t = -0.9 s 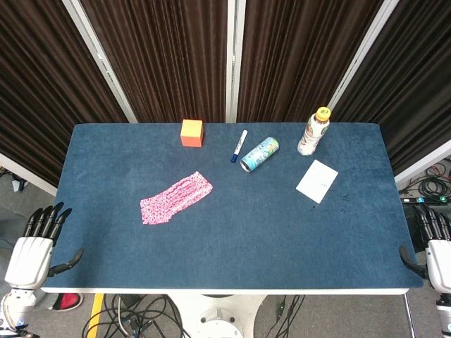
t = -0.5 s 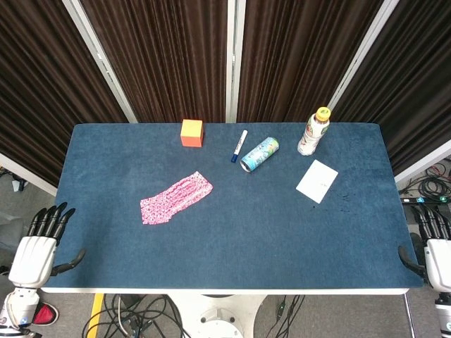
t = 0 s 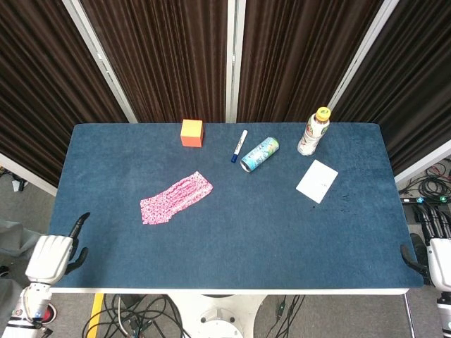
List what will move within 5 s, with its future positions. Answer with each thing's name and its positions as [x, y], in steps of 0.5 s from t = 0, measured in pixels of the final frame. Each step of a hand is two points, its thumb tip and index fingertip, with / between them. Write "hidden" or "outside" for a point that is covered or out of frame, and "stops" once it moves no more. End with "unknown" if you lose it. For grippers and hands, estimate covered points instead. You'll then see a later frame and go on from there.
pink patterned playing card: [150, 211] [150, 211] [150, 211] [150, 211] [145, 206] [130, 195] [122, 191] stops
pink patterned playing card: [156, 211] [156, 211] [156, 211] [156, 211] [156, 211] [156, 211] [156, 211] [156, 211] [156, 211] [159, 215] [173, 235]
pink patterned playing card: [159, 209] [159, 209] [159, 209] [159, 209] [159, 209] [159, 209] [159, 209] [159, 209] [159, 209] [160, 213] [163, 218]
left robot hand: [87, 248]/[89, 213] [114, 249]/[125, 223] [136, 240]/[148, 217] [142, 236]/[152, 214] [138, 231]/[146, 211] [124, 220]/[132, 200] [126, 218]/[134, 197] [147, 225]/[157, 203] [147, 224]/[156, 203] [148, 232]/[156, 210] [158, 252]/[169, 232]

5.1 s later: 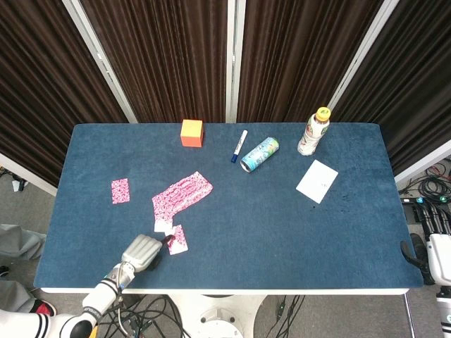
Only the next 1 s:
pink patterned playing card: [176, 240] [188, 257] [188, 257]
left robot hand: [161, 256]/[173, 237] [171, 269]/[185, 250] [129, 230]/[137, 203]

